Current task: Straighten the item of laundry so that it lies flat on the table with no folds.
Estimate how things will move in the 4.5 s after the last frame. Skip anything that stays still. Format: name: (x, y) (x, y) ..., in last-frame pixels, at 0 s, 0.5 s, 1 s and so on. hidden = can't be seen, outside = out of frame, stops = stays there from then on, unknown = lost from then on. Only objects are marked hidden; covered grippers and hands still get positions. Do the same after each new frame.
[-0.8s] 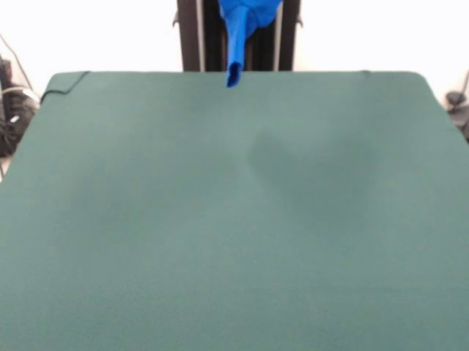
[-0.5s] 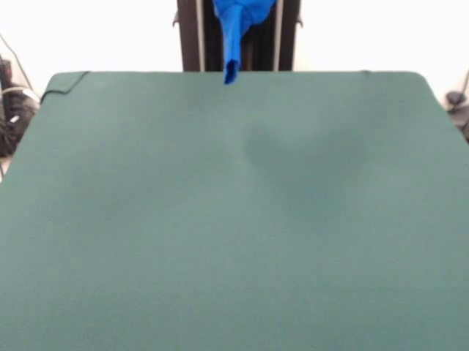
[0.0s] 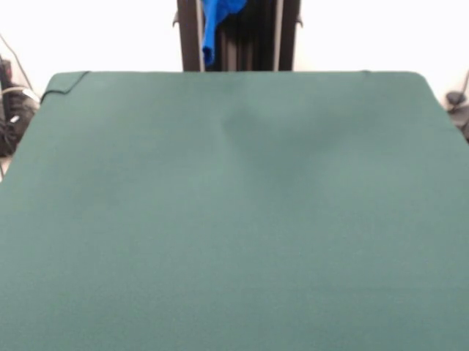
blue printed T-shirt: (218, 12) (223, 23) (220, 38) (215, 52) (207, 57) (204, 53) (204, 45) (204, 33) (220, 20) (244, 16)

